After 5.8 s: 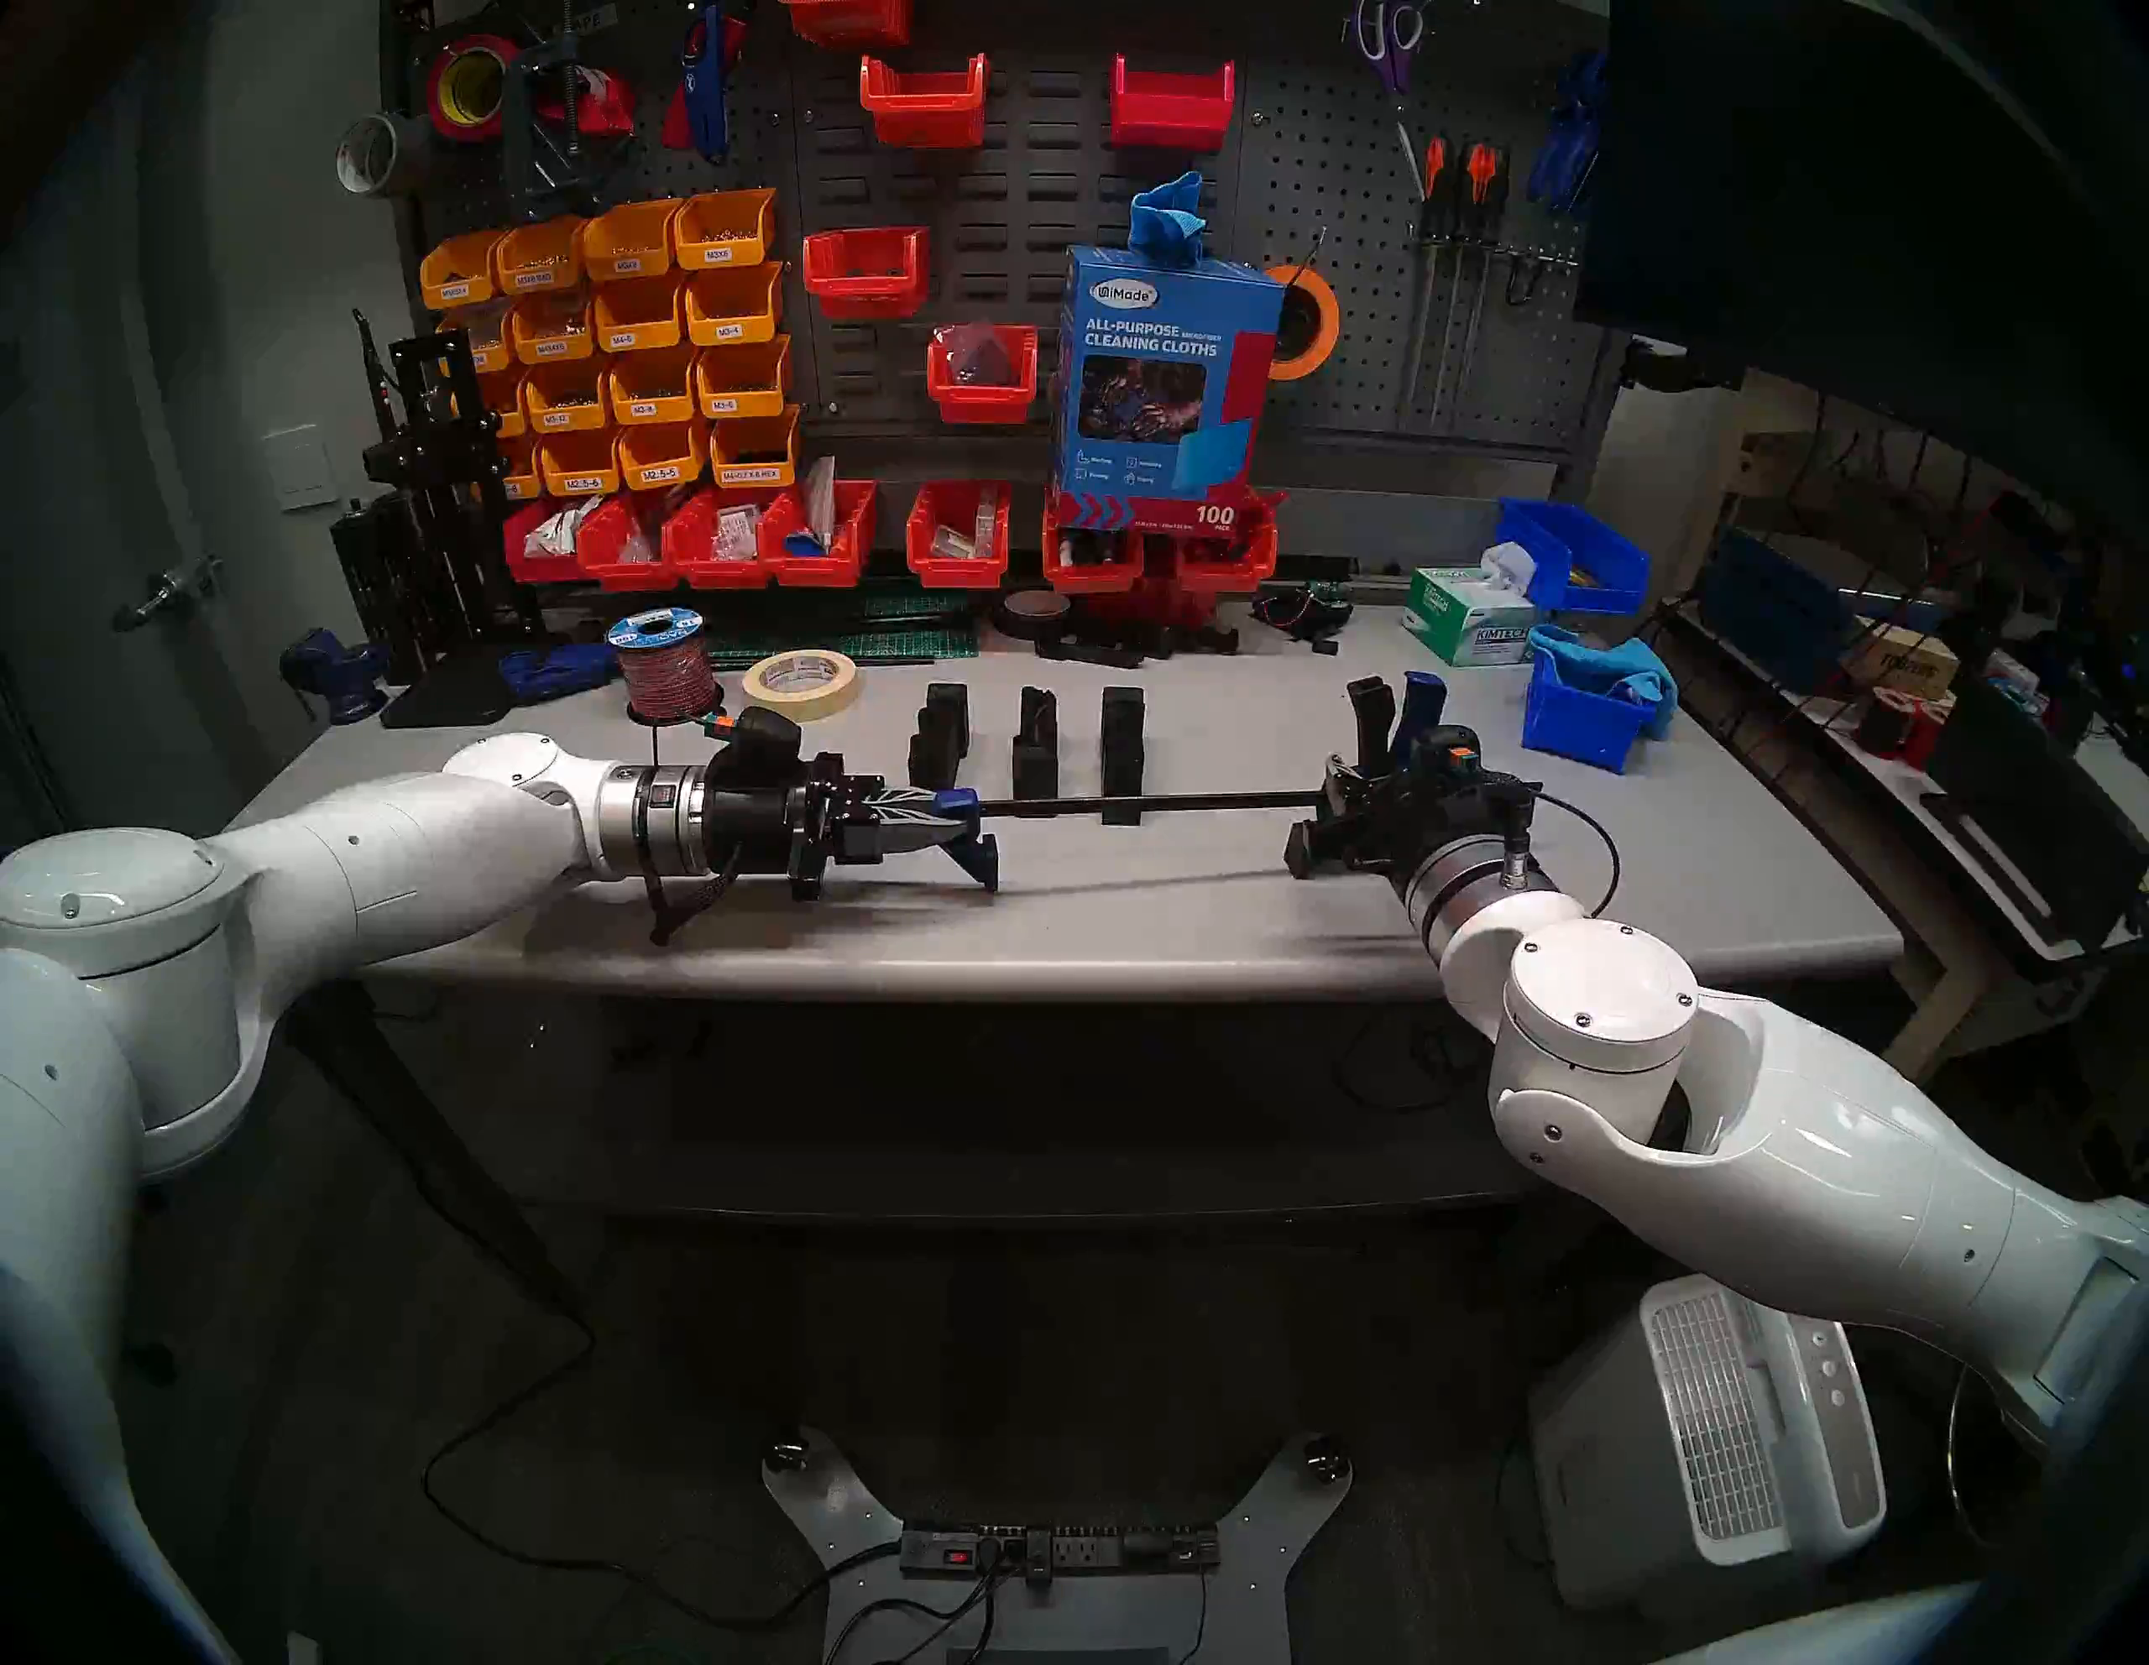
blue and black bar clamp: (1296, 789) (1289, 782) (1278, 734) (1266, 685) (1232, 663) (1208, 652) (1189, 648) stops
robot's left gripper: (904, 809)/(904, 813) (896, 804)/(896, 808) (891, 752)/(891, 756) (868, 673)/(869, 678) (835, 635)/(836, 639) (807, 615)/(808, 619) (789, 620)/(791, 625) (801, 620)/(802, 624) (795, 622)/(797, 626) (784, 636)/(785, 639) (789, 654)/(791, 658)
robot's right gripper: (1415, 775)/(1361, 782) (1410, 769)/(1357, 776) (1409, 730)/(1356, 736) (1386, 682)/(1334, 687) (1349, 660)/(1297, 664) (1321, 644)/(1270, 649) (1298, 638)/(1246, 644) (1301, 635)/(1249, 642) (1284, 631)/(1233, 640) (1263, 631)/(1213, 641) (1260, 637)/(1210, 647)

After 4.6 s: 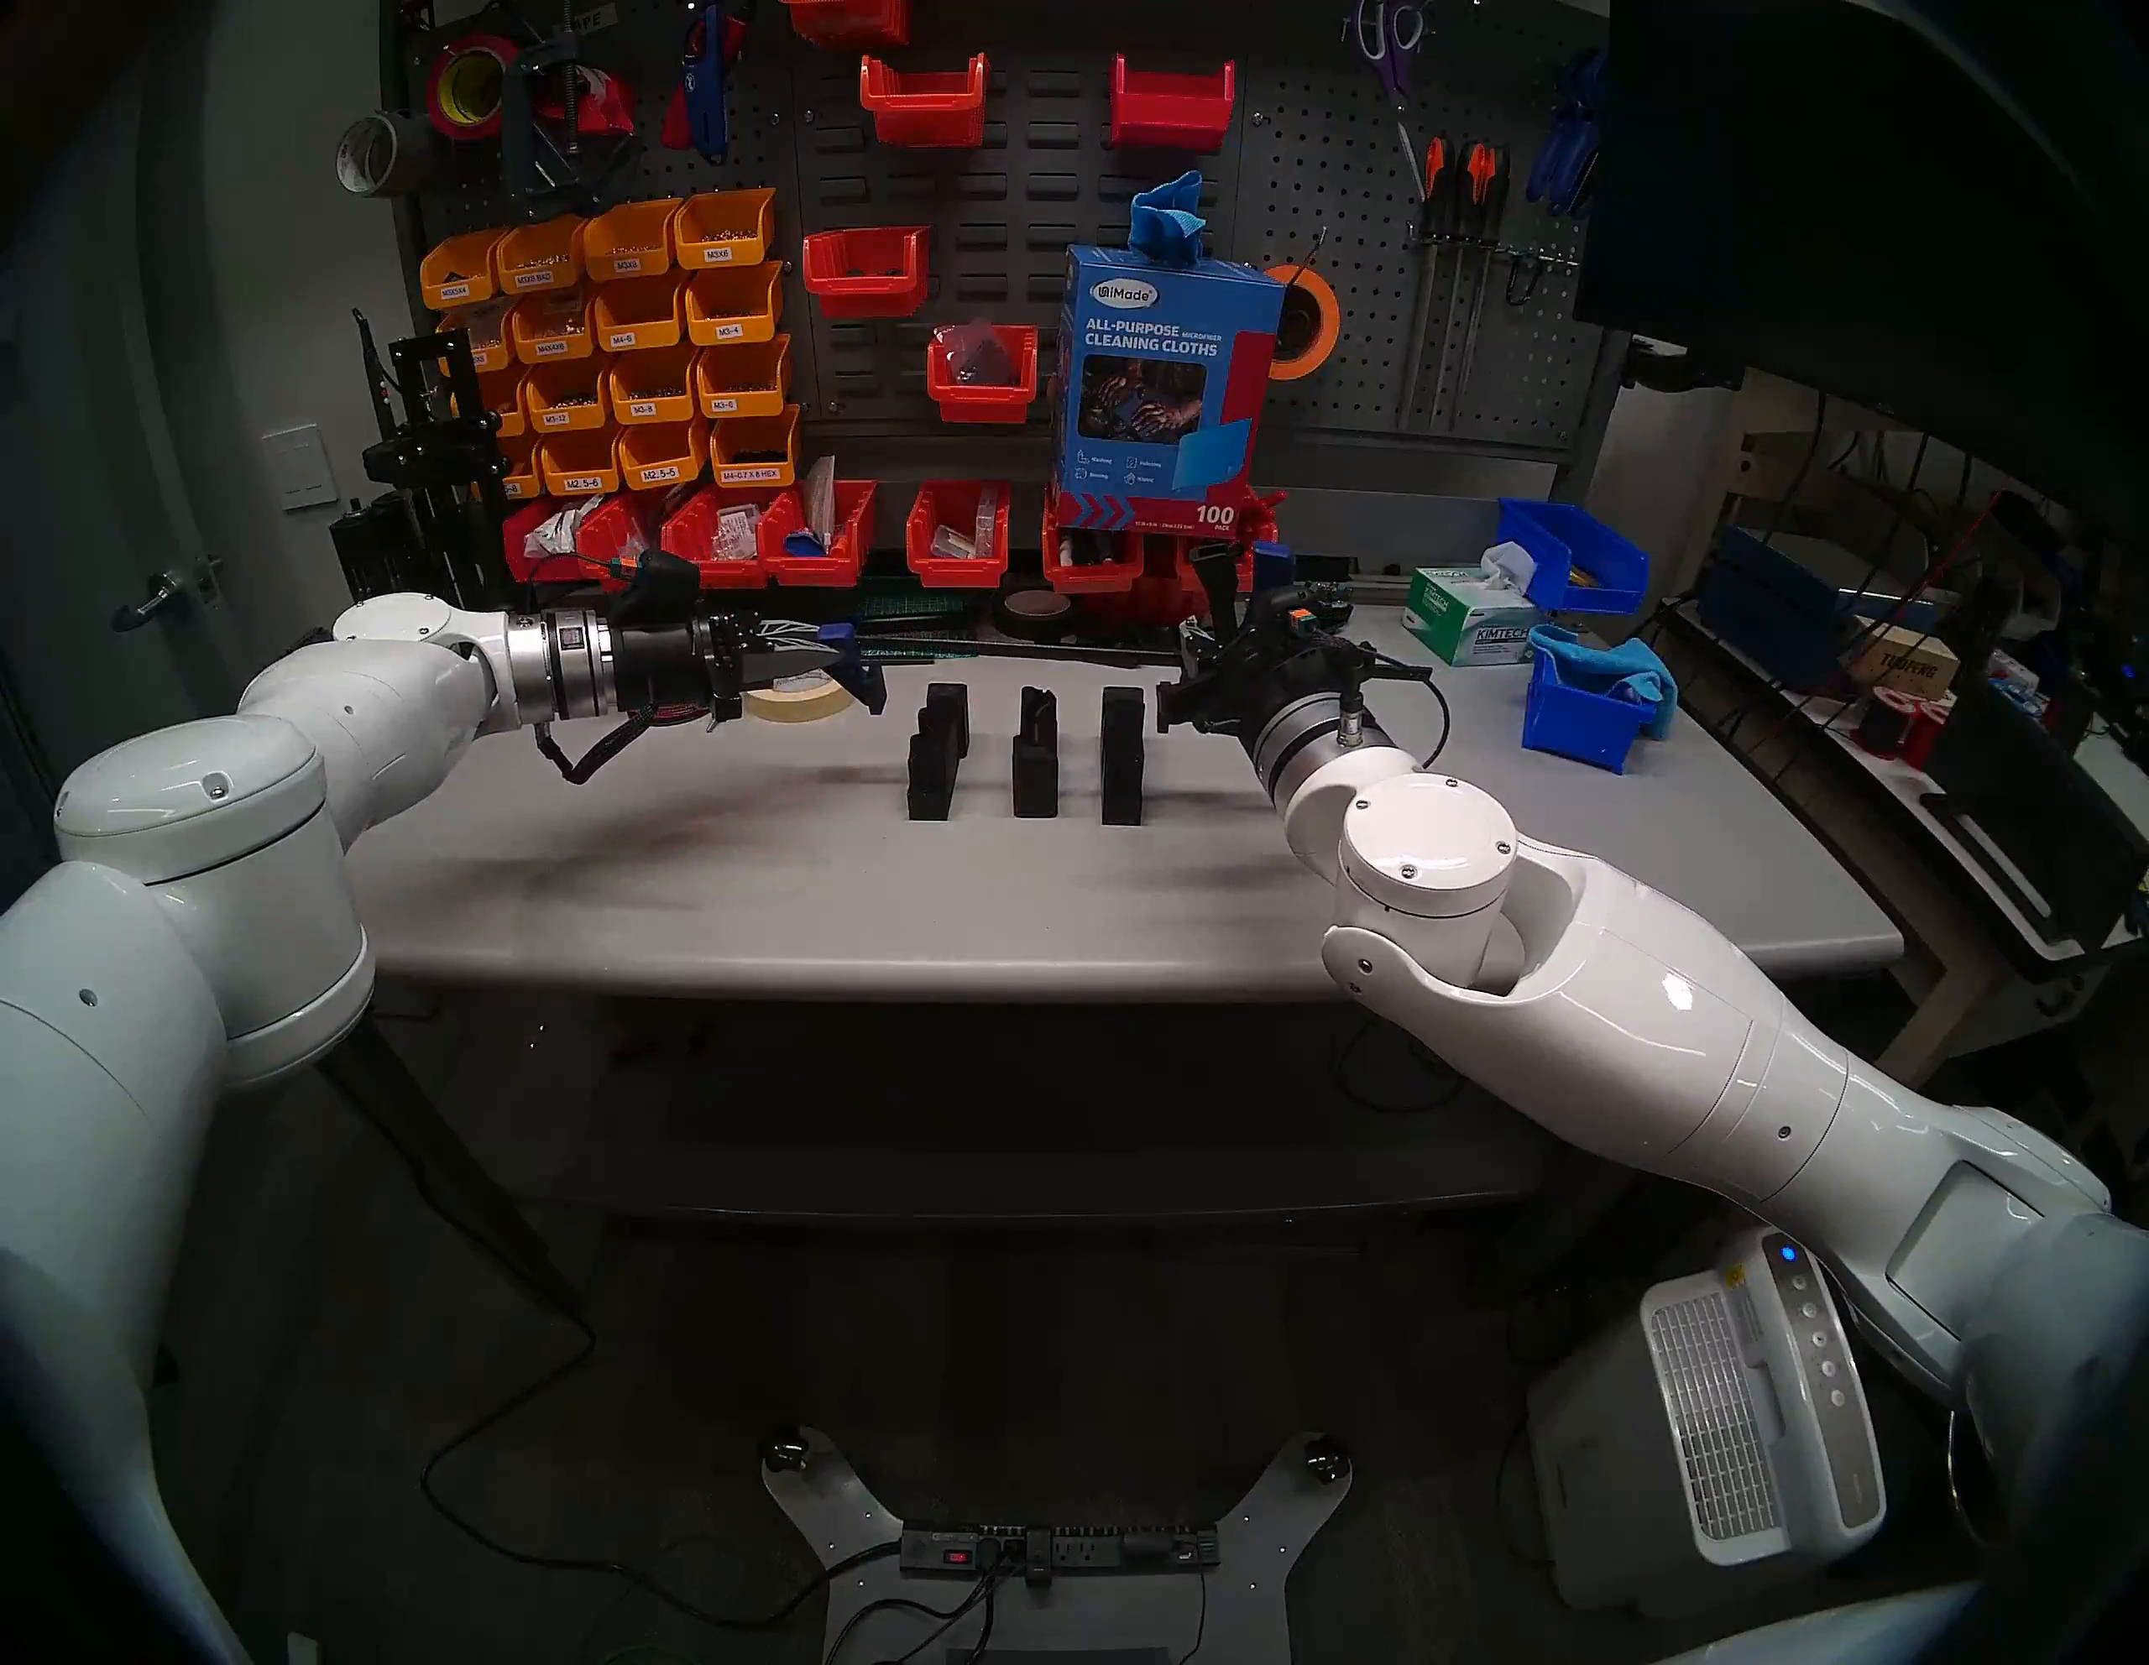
blue and black bar clamp: (1175, 645) (1179, 655) (1182, 678) (1186, 699) (1193, 718) (1199, 728) (1199, 725) (1199, 720) (1197, 718) (1193, 713) (1185, 705)
robot's left gripper: (784, 639)/(786, 643) (790, 658)/(791, 661) (799, 682)/(801, 685) (809, 700)/(811, 703) (821, 717)/(823, 721) stops
robot's right gripper: (1262, 631)/(1212, 641) (1259, 640)/(1210, 650) (1260, 660)/(1212, 671) (1266, 683)/(1218, 694) (1272, 708)/(1225, 718) (1280, 718)/(1233, 727) (1281, 716)/(1234, 725) (1281, 705)/(1235, 714) (1279, 705)/(1233, 714) (1275, 697)/(1228, 705) (1266, 685)/(1219, 693)

